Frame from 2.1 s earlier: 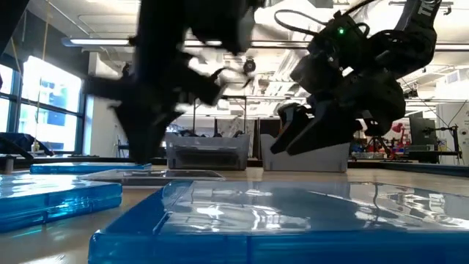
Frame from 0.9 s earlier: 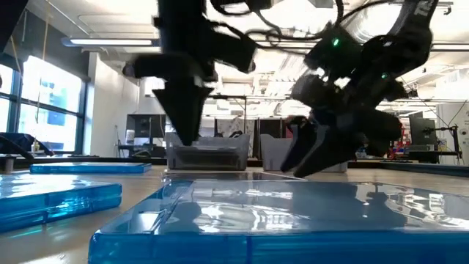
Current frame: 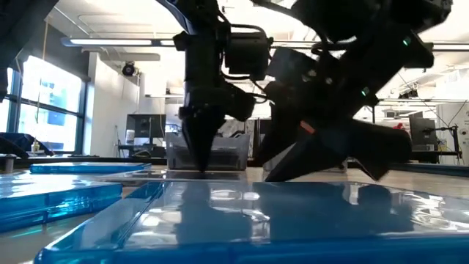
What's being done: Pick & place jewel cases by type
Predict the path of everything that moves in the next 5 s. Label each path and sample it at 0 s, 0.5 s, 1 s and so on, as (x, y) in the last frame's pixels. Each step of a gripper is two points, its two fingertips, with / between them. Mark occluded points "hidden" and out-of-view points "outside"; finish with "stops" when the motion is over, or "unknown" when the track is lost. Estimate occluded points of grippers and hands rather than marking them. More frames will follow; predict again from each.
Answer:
clear jewel case: (174, 176) (174, 176) (174, 176) (206, 176) (206, 176) (206, 176) (204, 176) (203, 176) (202, 176) (198, 176) (195, 173)
robot's left gripper: (199, 170)/(201, 170) (203, 170)/(205, 169) (201, 167)/(202, 163) (173, 142)/(172, 135) (175, 113)/(178, 108) (173, 154)/(179, 149) (177, 165)/(182, 159) (185, 166)/(190, 159) (187, 168)/(192, 160) (181, 181)/(186, 169) (181, 184)/(189, 167)
robot's right gripper: (267, 181)/(256, 163) (231, 137)/(225, 127) (230, 172)/(228, 160) (247, 159)/(243, 146) (273, 155)/(262, 144) (245, 141)/(235, 133) (246, 172)/(236, 158) (246, 174)/(235, 158) (246, 175)/(235, 160) (236, 182)/(227, 165) (232, 187)/(225, 166)

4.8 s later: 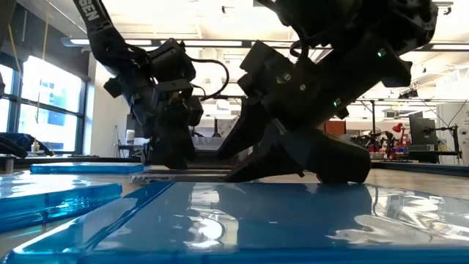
clear jewel case: (192, 176) (200, 169) (209, 163) (200, 146) (191, 131) (191, 135) (191, 135) (191, 135) (191, 136) (198, 139) (204, 142)
robot's left gripper: (179, 188)/(185, 174) (184, 180)/(191, 161) (202, 157)/(208, 138) (218, 132)/(224, 120) (213, 116)/(220, 113) (205, 116)/(212, 113) (190, 80)/(196, 77) (170, 56)/(176, 50) (167, 58)/(173, 52) (164, 60)/(170, 54) (163, 61)/(168, 55)
robot's right gripper: (229, 184)/(222, 162) (236, 184)/(228, 163) (243, 174)/(235, 153) (231, 151)/(228, 132) (218, 109)/(222, 94) (220, 109)/(224, 96) (180, 95)/(184, 84) (164, 109)/(165, 107) (154, 130)/(157, 126) (173, 134)/(173, 134) (184, 118)/(184, 117)

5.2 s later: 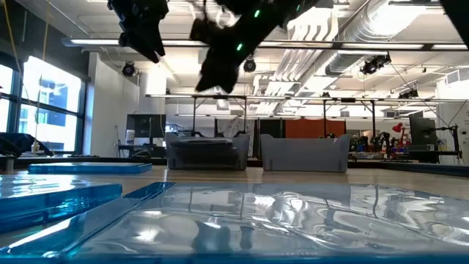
blue plastic disc case: (259, 225) (259, 225) (259, 225) (259, 225) (269, 213) (285, 194) (291, 186) (281, 184) (266, 181) stops
robot's left gripper: (159, 63)/(164, 57) (148, 94)/(152, 84) (183, 83)/(183, 69) (205, 105)/(205, 94) (221, 85)/(220, 71) (222, 89)/(224, 80) (225, 106)/(228, 100) (233, 131)/(238, 124) stops
robot's right gripper: (196, 92)/(196, 92) (245, 50)/(245, 50) (256, 39)/(256, 39) (285, 106)/(285, 106) (319, 189)/(319, 189) (283, 145)/(283, 145) (331, 95)/(331, 95) (317, 170)/(317, 170) (290, 164)/(290, 164) (282, 105)/(282, 105) (284, 105)/(284, 105)

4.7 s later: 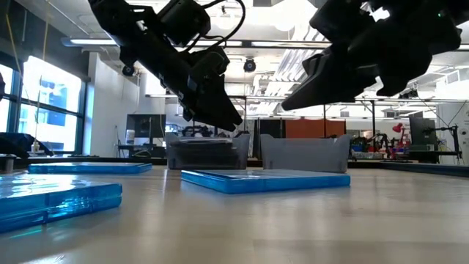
robot's left gripper: (235, 129)/(241, 122) (235, 129)/(241, 122) (235, 129)/(241, 122) (235, 129)/(241, 122) (235, 129)/(241, 122) (235, 129)/(241, 122) (235, 129)/(241, 122) (236, 127)/(242, 120) (235, 129)/(242, 120) (220, 167)/(232, 155) (224, 177)/(236, 163)
robot's right gripper: (284, 104)/(284, 104) (287, 109)/(286, 109) (288, 112)/(288, 112) (290, 114)/(290, 114) (289, 114)/(289, 114) (289, 115)/(289, 115) (300, 113)/(294, 115) (335, 144)/(326, 146) (353, 146)/(339, 144) (328, 153)/(312, 143) (321, 177)/(303, 158)

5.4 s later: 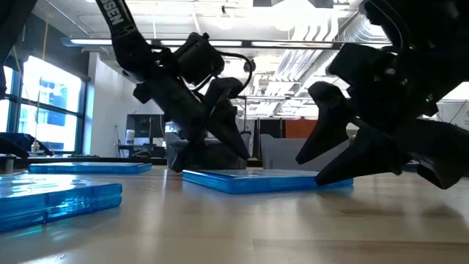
blue plastic disc case: (267, 181) (254, 165) (258, 133) (265, 150) (291, 128) (292, 81) (284, 115) (296, 138) (297, 146) stops
robot's left gripper: (232, 182)/(245, 164) (233, 164)/(244, 149) (252, 144)/(263, 125) (247, 148)/(253, 140) (276, 120)/(278, 117) (283, 82)/(284, 82) (277, 113)/(277, 114) (285, 114)/(287, 117) (293, 94)/(295, 99) (217, 83)/(211, 80) (93, 149)/(64, 153)
robot's right gripper: (311, 179)/(296, 160) (306, 169)/(295, 148) (302, 162)/(295, 143) (311, 151)/(304, 130) (334, 82)/(336, 58) outside outside outside outside outside (317, 48)/(308, 50)

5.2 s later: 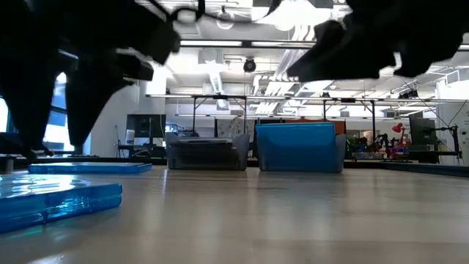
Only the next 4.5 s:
blue plastic disc case: (42, 199) (56, 199) (110, 188) (164, 177) (167, 178) (167, 178) (175, 179) (191, 155) (190, 148) (215, 133)
robot's left gripper: (67, 144)/(25, 147) (91, 172)/(44, 188) (213, 151)/(209, 163) (181, 134)/(179, 140) (154, 163)/(151, 167) (172, 155)/(172, 154) (165, 169)/(166, 168) (154, 169)/(153, 165) (157, 168)/(156, 164) (150, 149)/(149, 143)
robot's right gripper: (299, 72)/(289, 69) (285, 52)/(274, 51) (297, 48)/(287, 40) (294, 85)/(292, 79) (288, 72)/(280, 76) (227, 140)/(221, 127) (203, 176)/(203, 156) (232, 177)/(228, 154) (230, 166)/(226, 146) (241, 143)/(240, 139)

